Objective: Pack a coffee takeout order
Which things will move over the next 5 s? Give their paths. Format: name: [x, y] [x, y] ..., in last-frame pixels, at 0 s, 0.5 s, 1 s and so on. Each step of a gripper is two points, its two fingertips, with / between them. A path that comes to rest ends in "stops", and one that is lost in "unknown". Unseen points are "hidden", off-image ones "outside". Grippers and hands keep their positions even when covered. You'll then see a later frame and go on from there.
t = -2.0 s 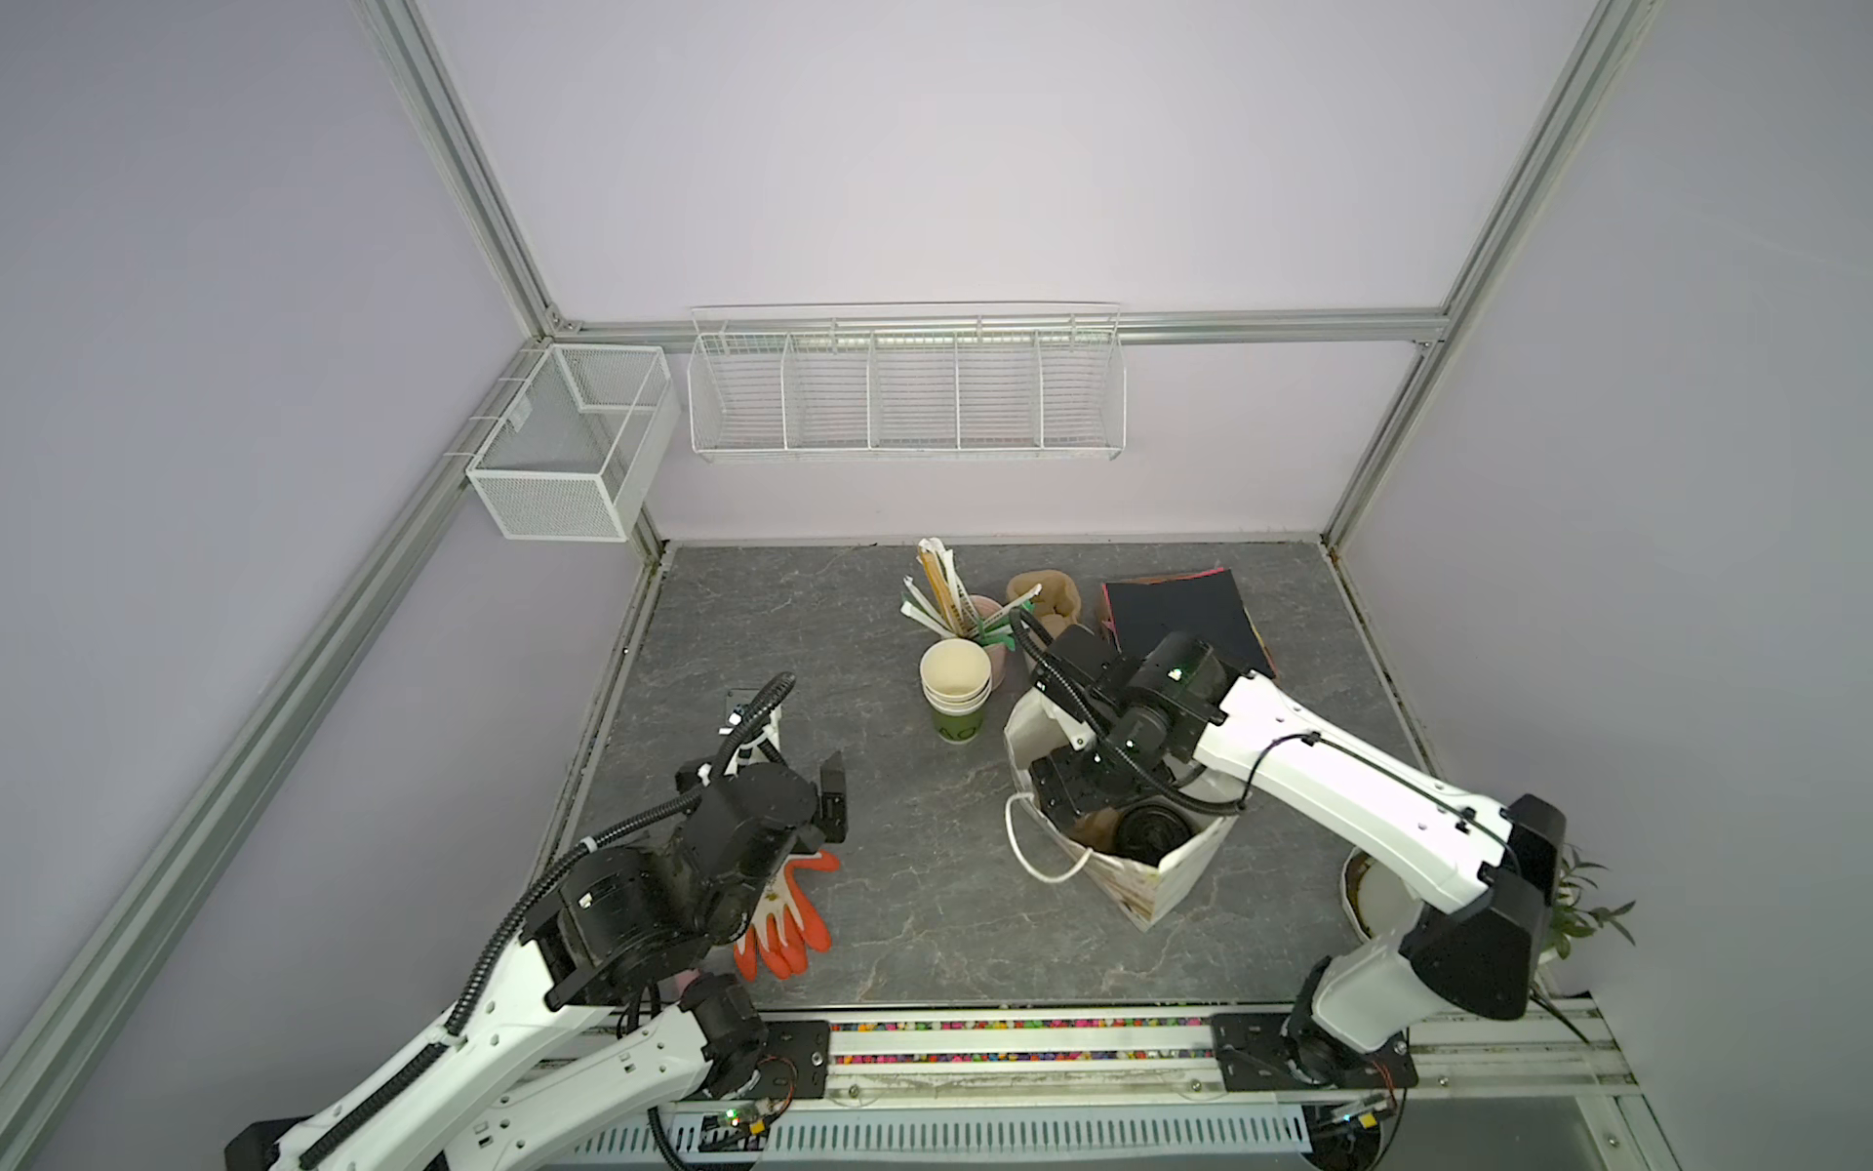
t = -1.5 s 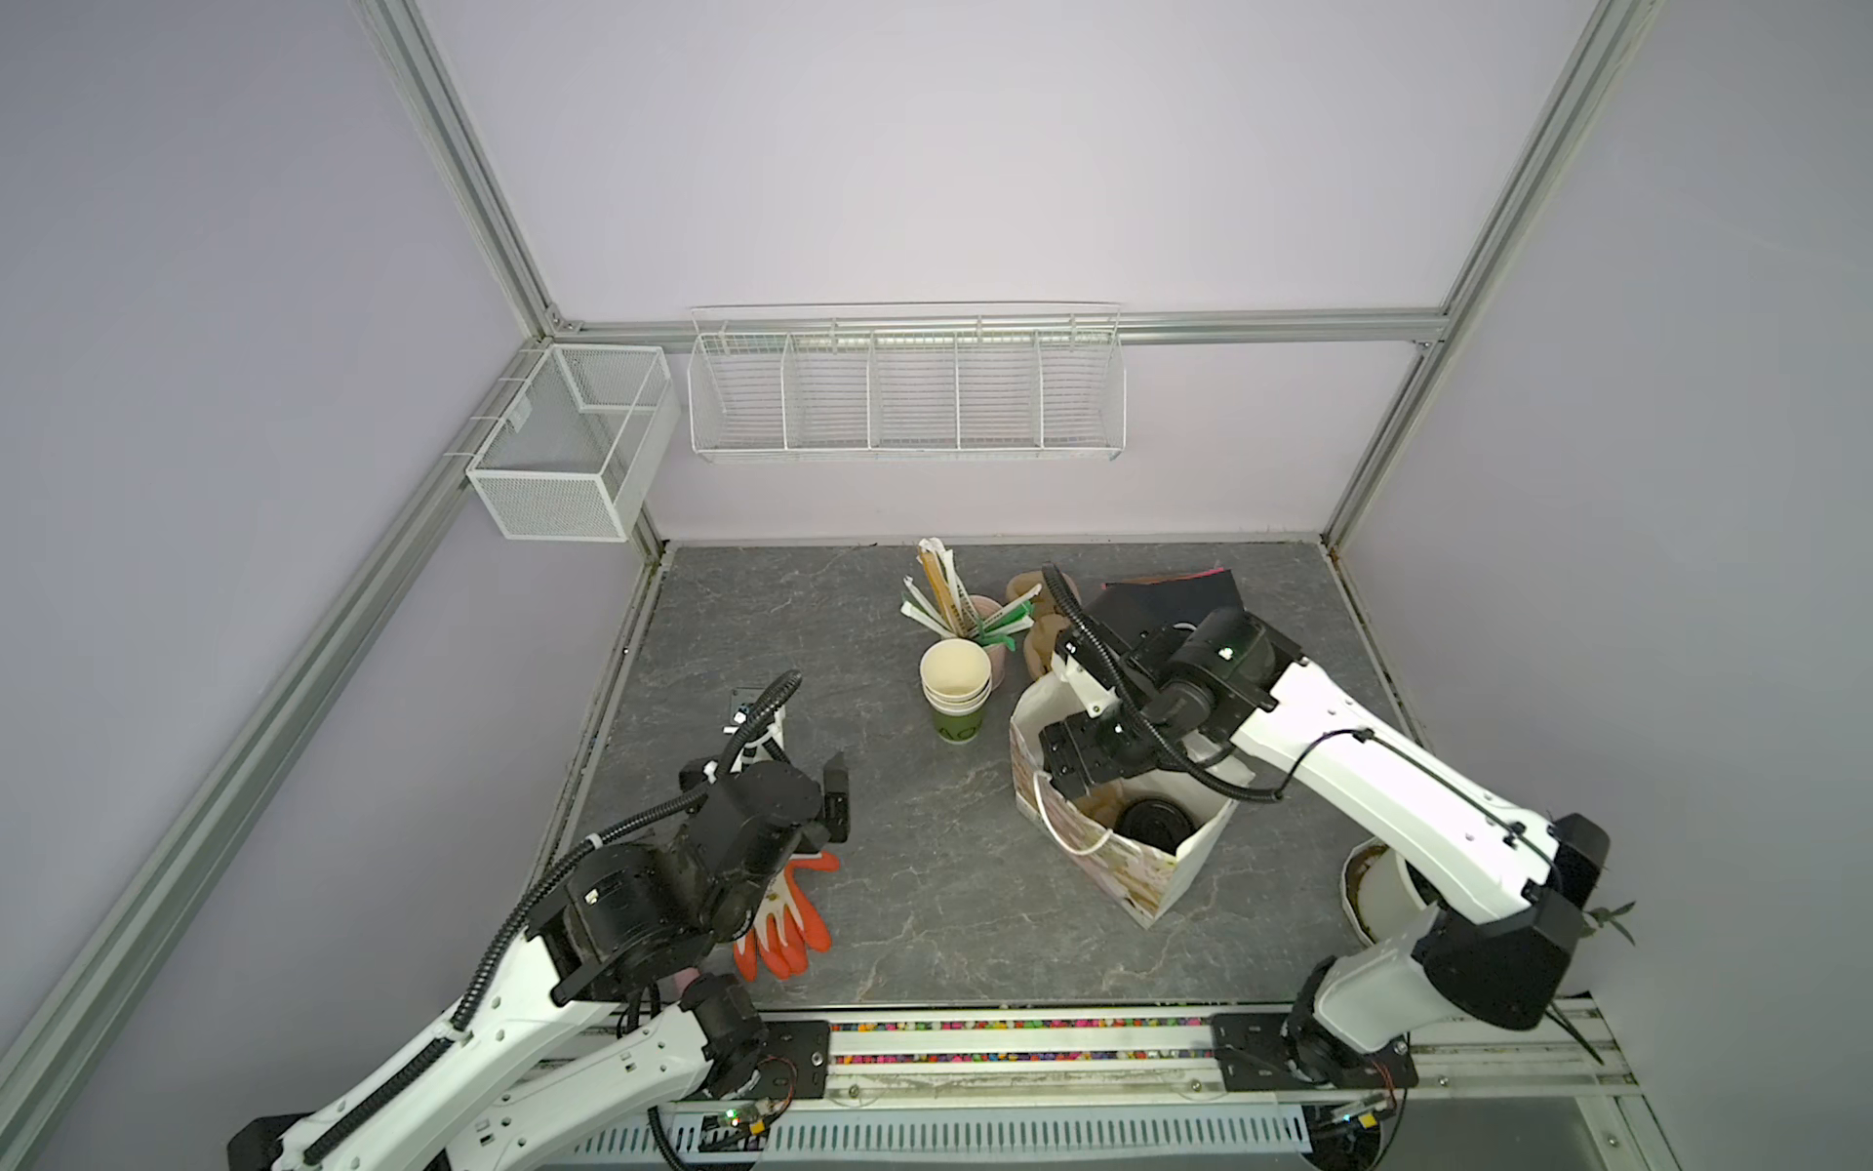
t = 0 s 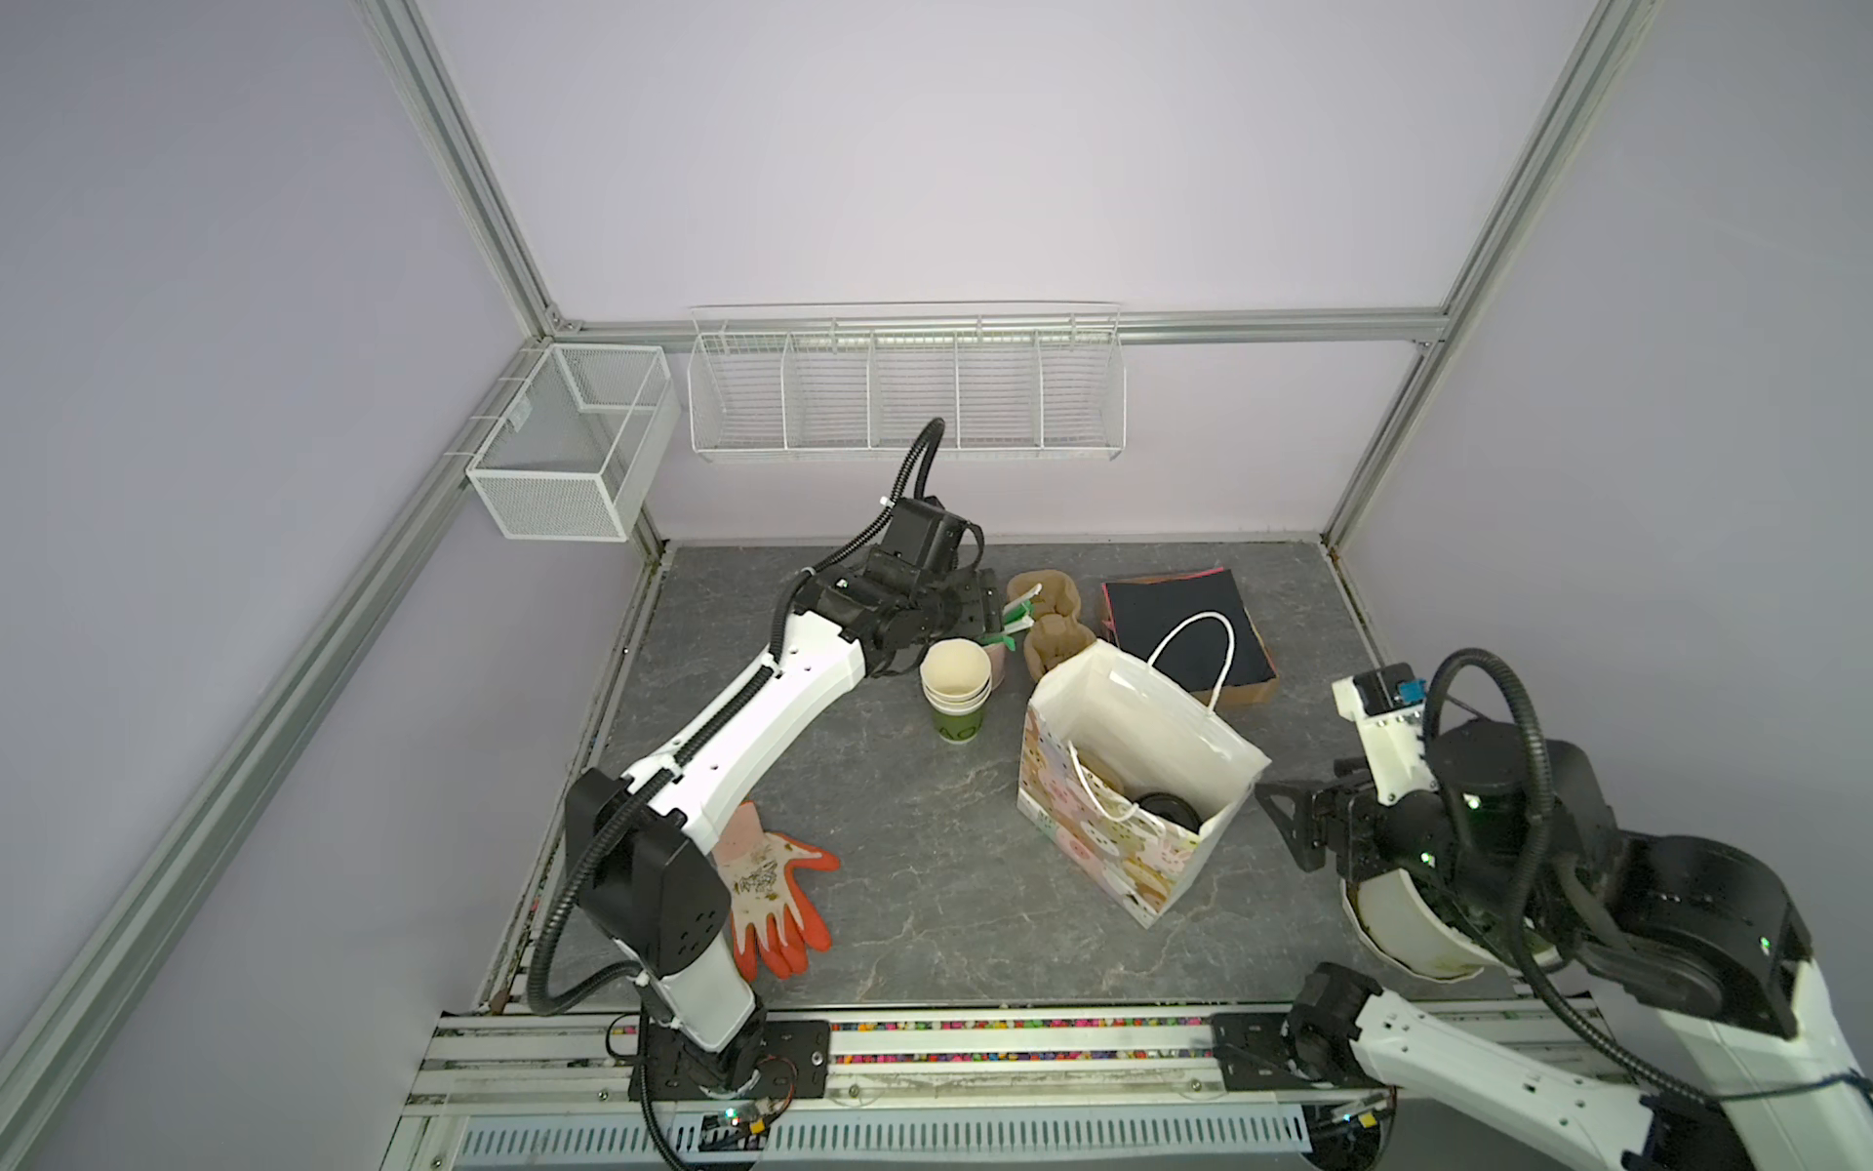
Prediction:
green wrapped straw: [995, 618] [995, 618] [995, 618] hidden [992, 524] [1026, 588] [1062, 700] hidden hidden hidden hidden
robot's left gripper: [942, 612]/[1002, 604] [973, 613]/[995, 611] [981, 606]/[984, 606] [962, 559]/[965, 559] [923, 492]/[927, 492] [1042, 591]/[1046, 592] [1042, 675]/[1046, 676] [1078, 688]/[1096, 696] [991, 633]/[1060, 655] [777, 699]/[869, 715] [722, 747]/[817, 755]
robot's right gripper: [1257, 788]/[1332, 767] [1293, 812]/[1368, 792] [1299, 831]/[1377, 811] [1292, 844]/[1369, 825] [1295, 844]/[1372, 828] [1299, 842]/[1378, 830] [1296, 835]/[1378, 826] [1249, 763]/[1335, 759] [1265, 703]/[1351, 717] [1246, 644]/[1314, 676] [1191, 631]/[1254, 662]

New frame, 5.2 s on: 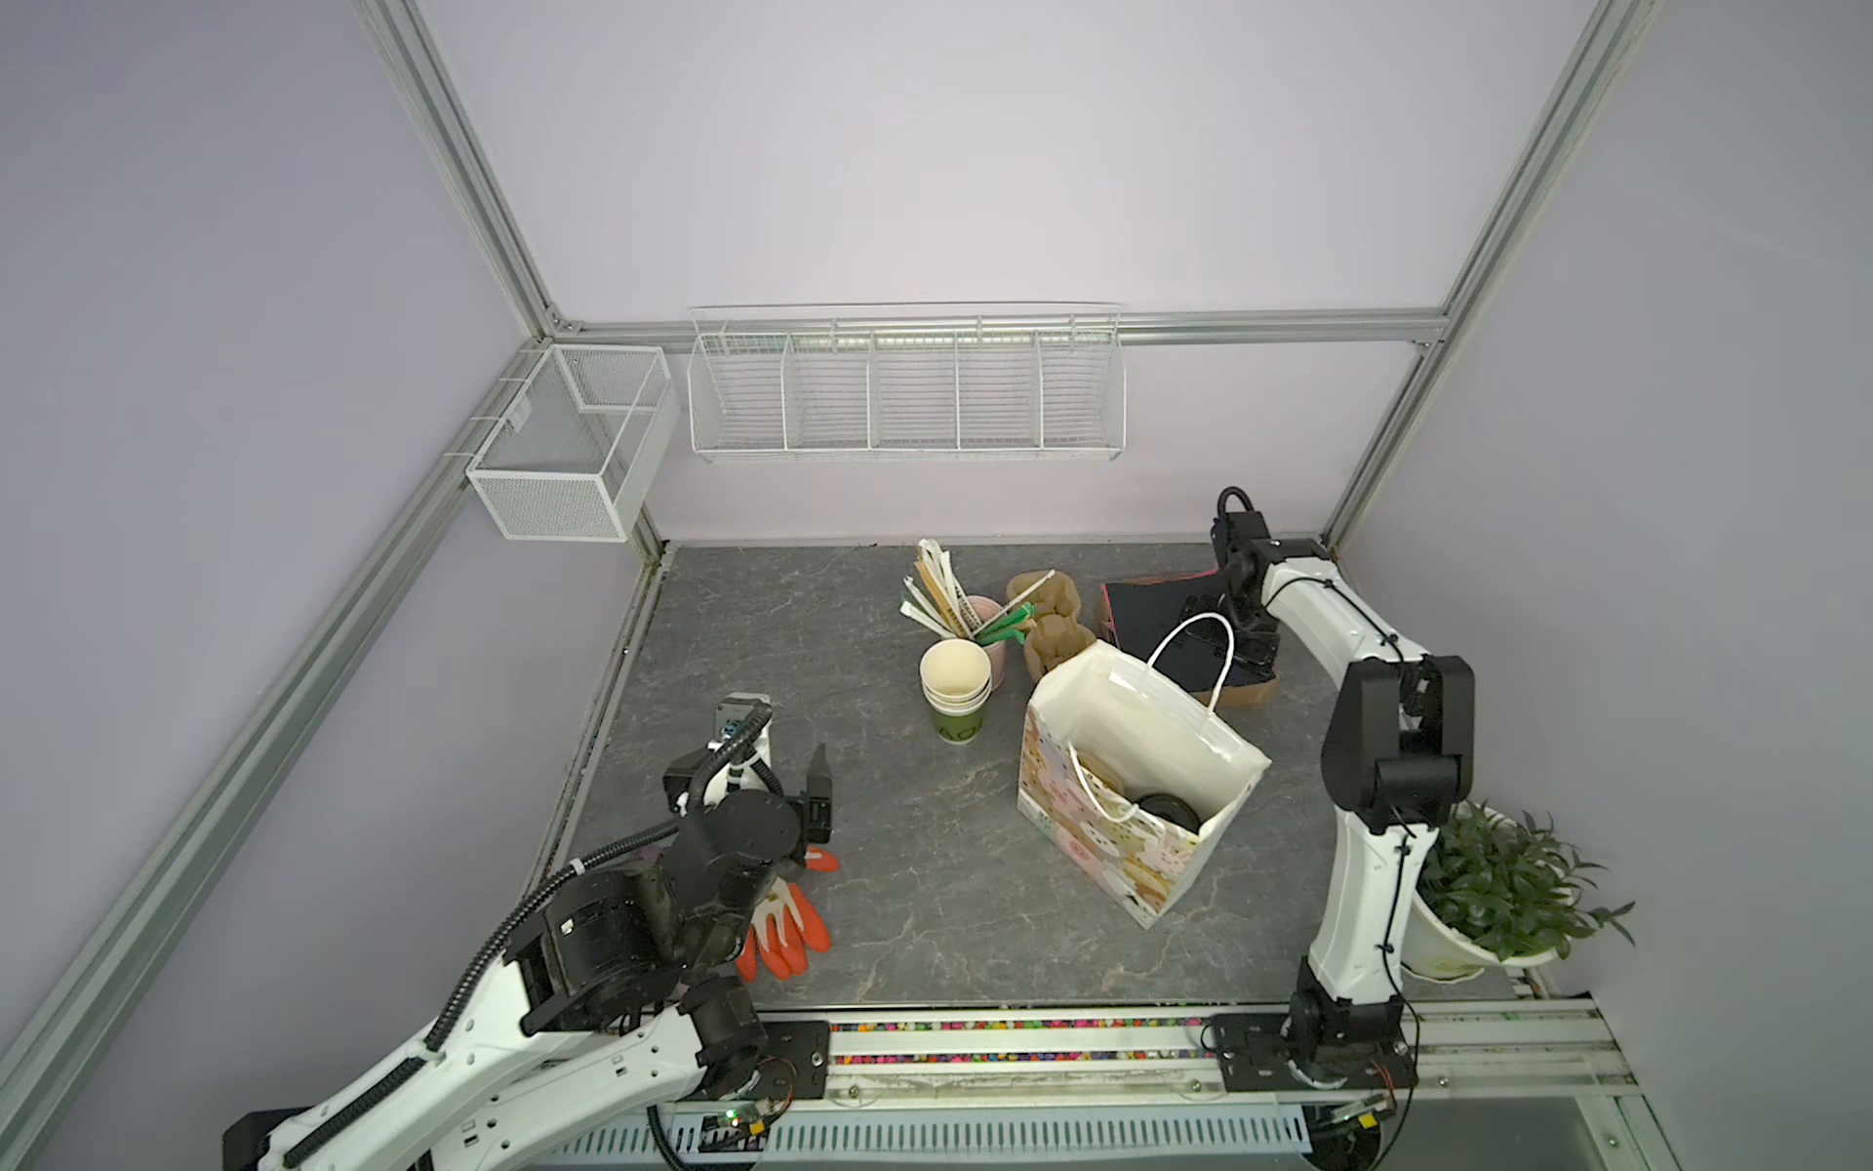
robot's left gripper: [726, 743]/[821, 751] [739, 740]/[833, 749] [745, 740]/[838, 750] [749, 740]/[841, 750] [754, 740]/[846, 752] stops
robot's right gripper: [1182, 645]/[1237, 669] [1177, 656]/[1211, 670] [1186, 664]/[1190, 666] [1188, 656]/[1192, 658] [1187, 652]/[1195, 656] [1190, 645]/[1205, 652] [1193, 649]/[1225, 665] [1189, 658]/[1212, 669] [1194, 665]/[1197, 666] stops

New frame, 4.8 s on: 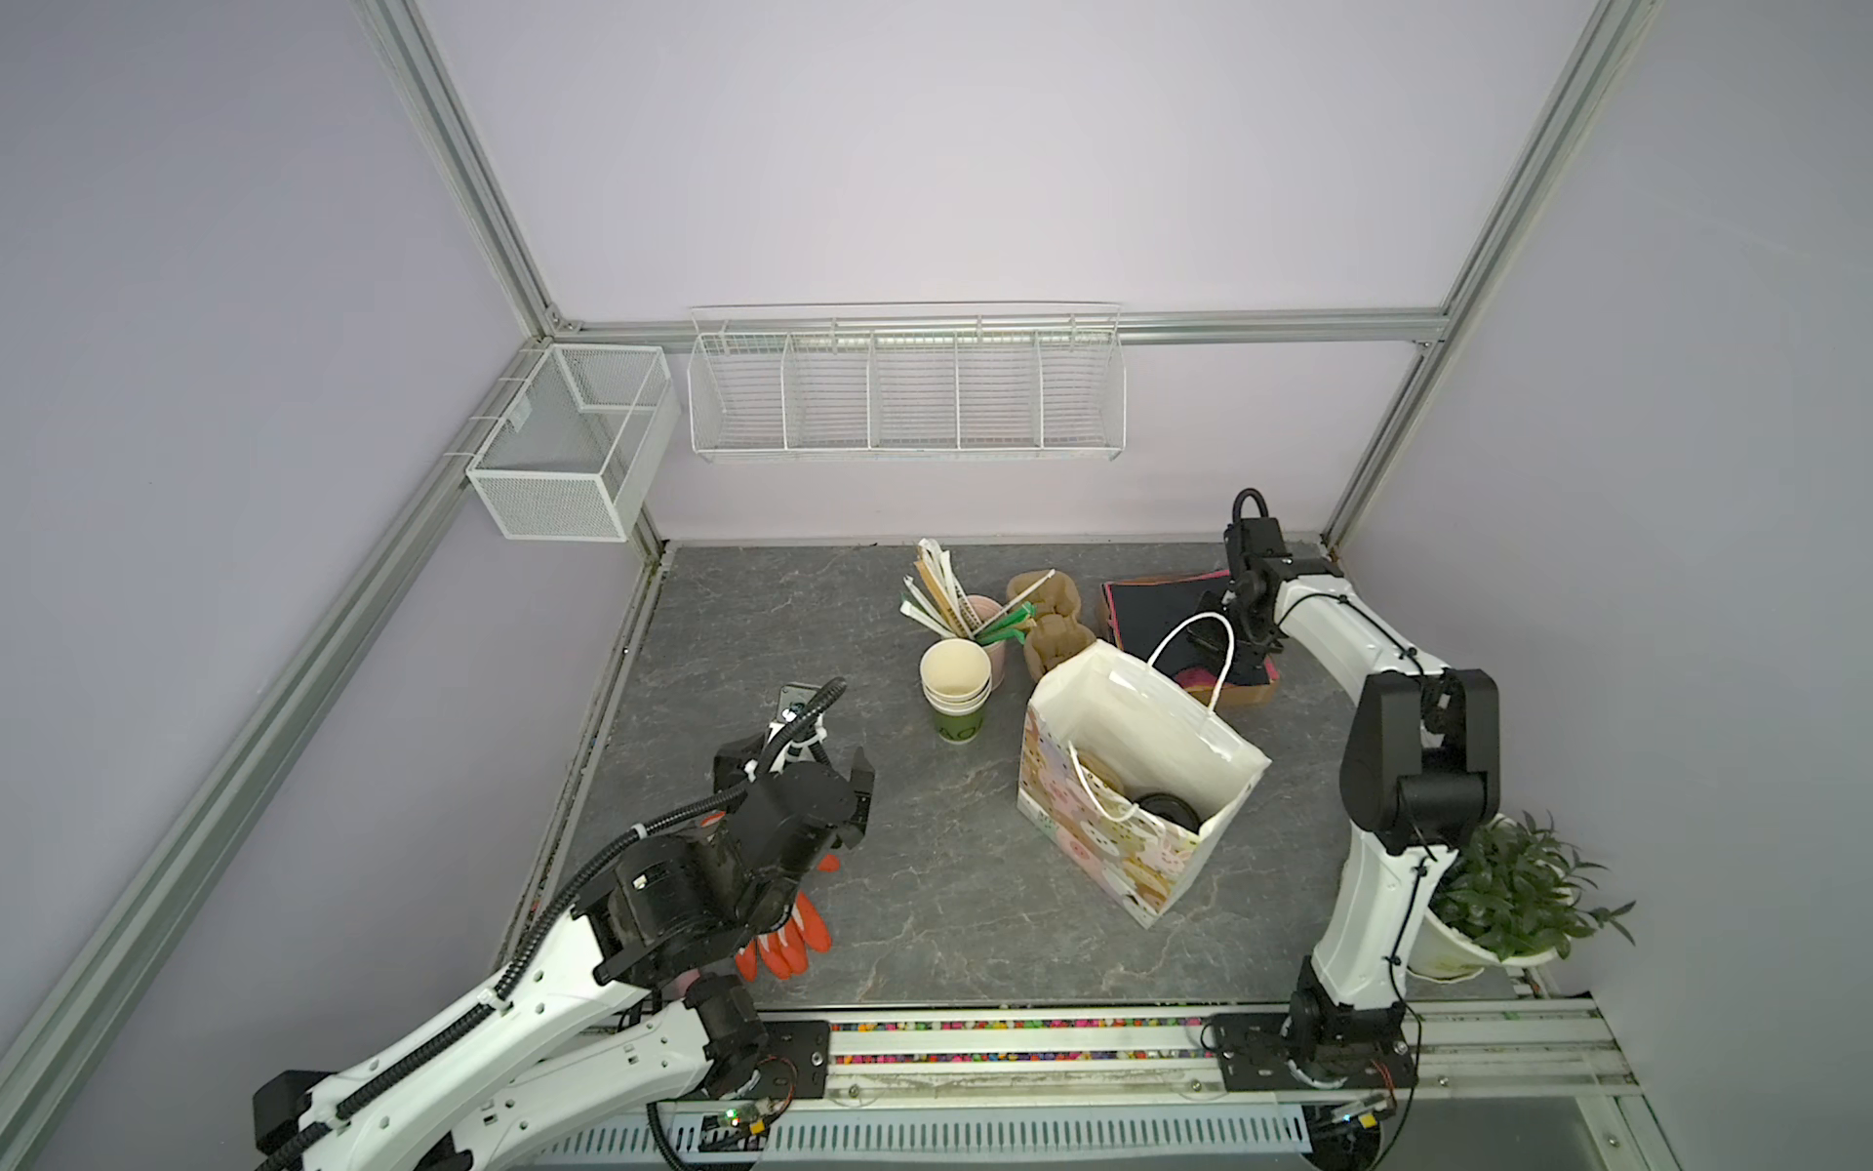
black napkin: [1188, 626] [1194, 629] [1216, 613] [1275, 549] [1271, 545] [1197, 622] [1118, 706] [1130, 747] stops
robot's left gripper: [765, 739]/[857, 754] [765, 739]/[857, 754] [766, 739]/[858, 754] [768, 740]/[862, 757] [769, 739]/[863, 757] [772, 740]/[866, 759] [773, 740]/[867, 759] [779, 742]/[871, 762] [774, 742]/[867, 761] [739, 741]/[836, 740] [671, 742]/[756, 703]
robot's right gripper: [1199, 647]/[1205, 651] [1210, 651]/[1212, 652] [1228, 618]/[1230, 619] [1283, 556]/[1285, 558] [1300, 558]/[1301, 559] [1178, 710]/[1181, 710] [1150, 756]/[1153, 756] [1135, 714]/[1175, 709] [1107, 694]/[1158, 681] [1251, 635]/[1338, 633] [1319, 617]/[1398, 647]

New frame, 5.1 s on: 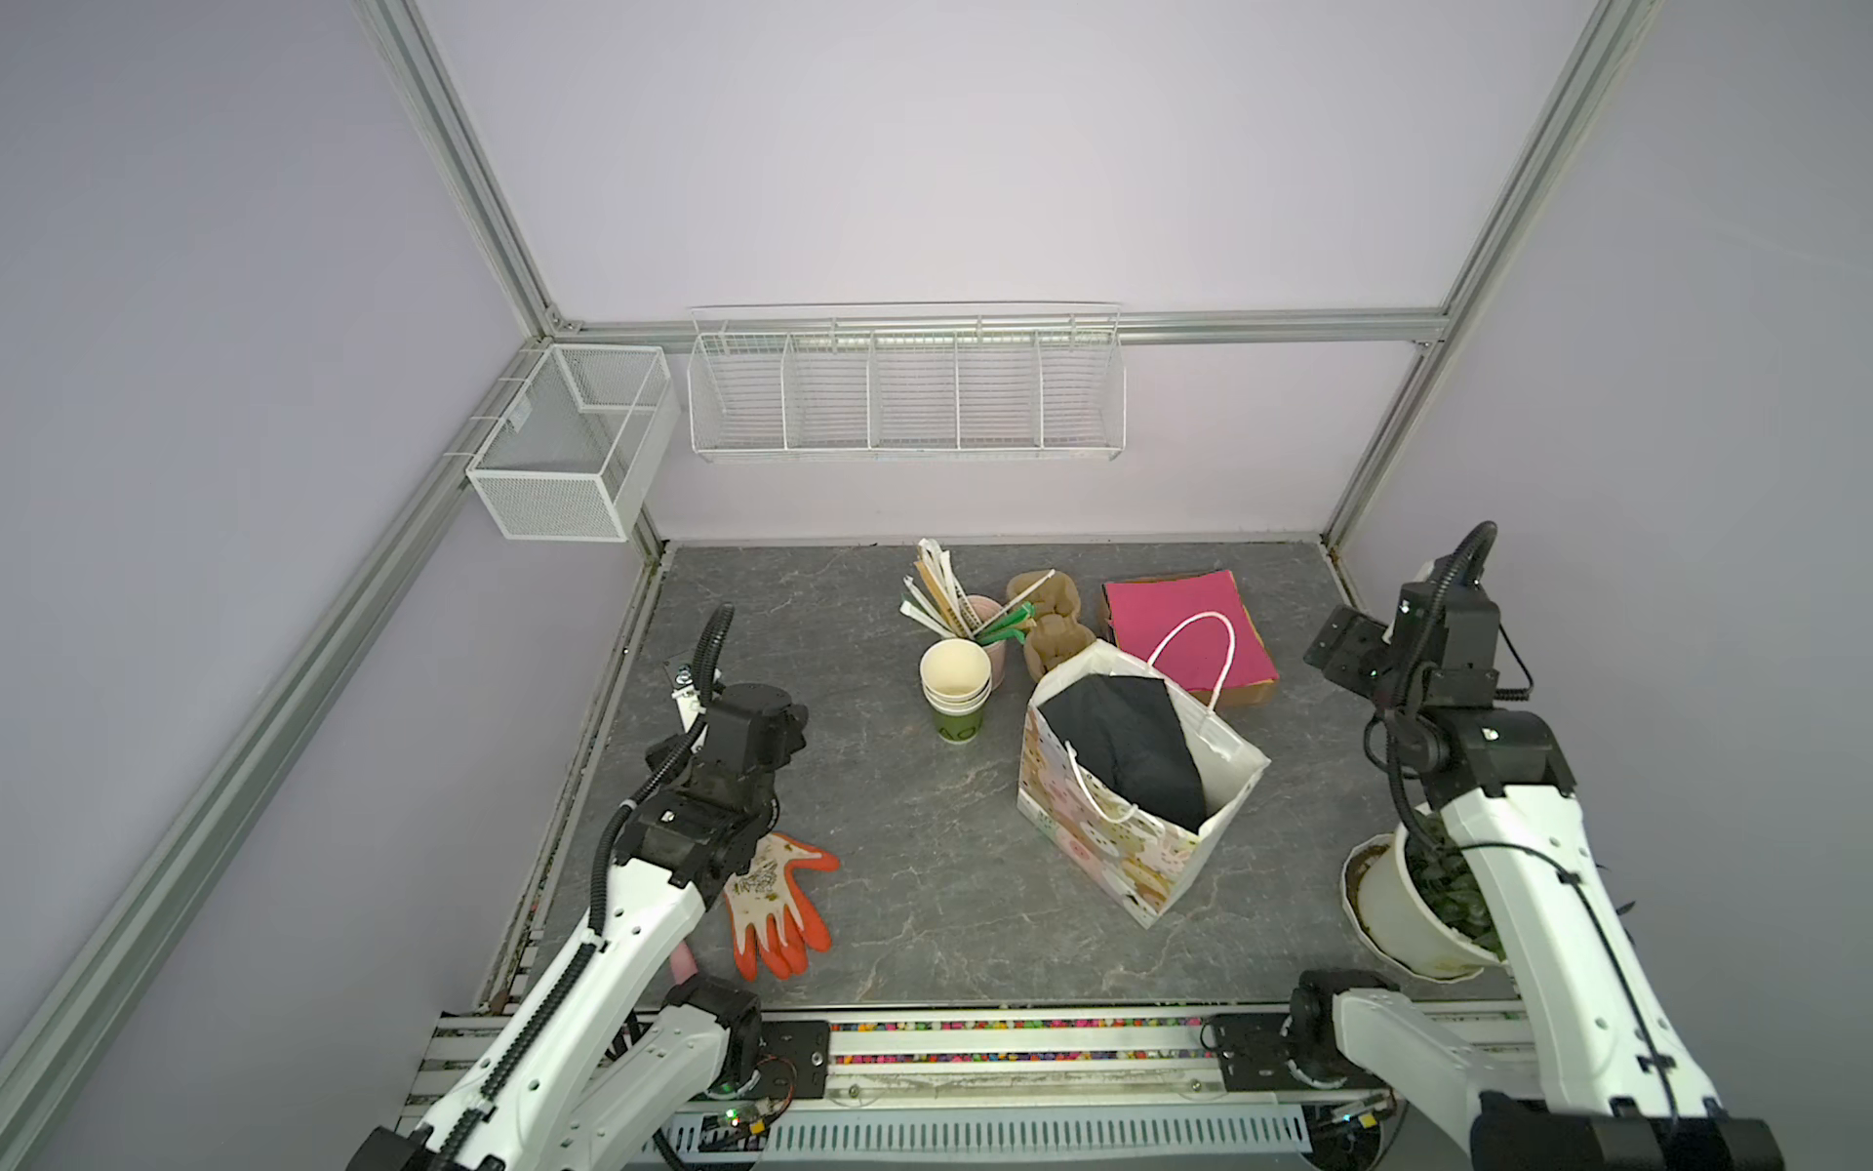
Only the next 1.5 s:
robot's right gripper: [1328, 622]/[1402, 657] [1284, 677]/[1351, 707] [1256, 701]/[1321, 716] [1234, 698]/[1297, 706]

